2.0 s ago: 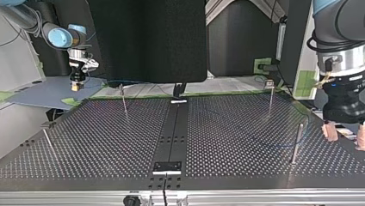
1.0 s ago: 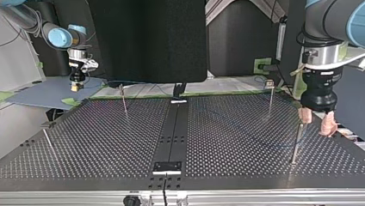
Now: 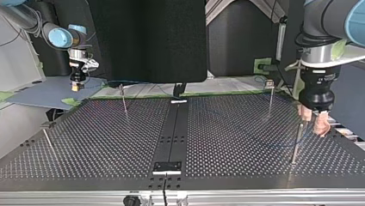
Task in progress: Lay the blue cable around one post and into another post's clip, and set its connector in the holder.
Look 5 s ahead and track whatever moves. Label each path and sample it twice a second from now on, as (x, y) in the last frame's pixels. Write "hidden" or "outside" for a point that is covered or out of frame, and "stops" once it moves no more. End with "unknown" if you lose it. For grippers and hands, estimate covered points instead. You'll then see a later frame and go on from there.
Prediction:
robot's left gripper: (314, 115) (313, 114) (313, 114) (312, 113) (310, 111) (310, 111) (309, 111) (311, 114) (311, 115) (311, 115) (289, 109)

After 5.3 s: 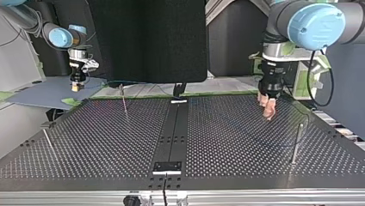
robot's left gripper: (266, 102) (250, 114) (231, 129) (211, 120) (189, 108) (169, 92) (147, 78) (125, 62) (127, 38) (127, 33) (134, 51)

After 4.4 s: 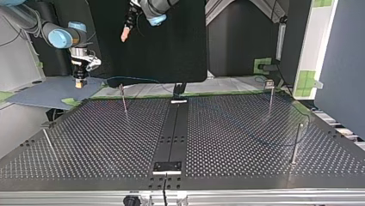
robot's left gripper: (126, 31) (134, 47) (136, 55) (130, 63) (136, 71) (141, 74) (139, 84) (141, 85) (136, 84) (131, 86) (128, 88)
robot's right gripper: (81, 84) (81, 84) (81, 84) (81, 84) (82, 84) (83, 84) (83, 84) (81, 84) (77, 84) (72, 86) (66, 86)

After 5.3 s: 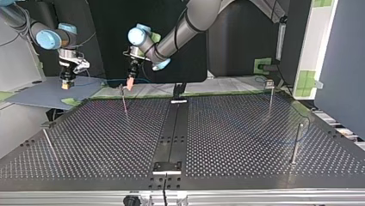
robot's left gripper: (130, 83) (130, 81) (135, 84) (137, 88) (139, 88) (141, 90) (143, 90) (141, 90) (140, 93) (147, 96) (148, 96)
robot's right gripper: (68, 85) (71, 85) (73, 84) (75, 83) (75, 83) (78, 83) (79, 84) (79, 84) (77, 85) (76, 87) (78, 87)

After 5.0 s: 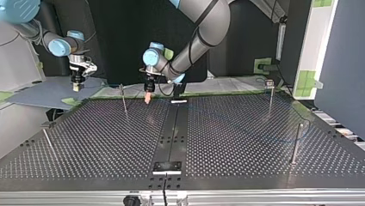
robot's left gripper: (148, 96) (147, 97) (145, 96) (140, 92) (143, 81) (140, 83) (139, 83) (138, 84) (135, 83) (131, 82) (127, 82)

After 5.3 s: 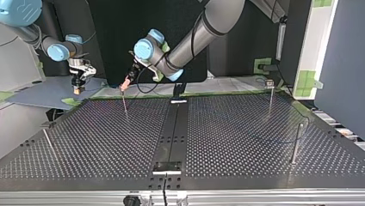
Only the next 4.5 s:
robot's left gripper: (127, 82) (127, 82) (128, 82) (129, 83) (136, 90) (137, 91) (147, 89) (157, 85) (172, 81) (197, 79)

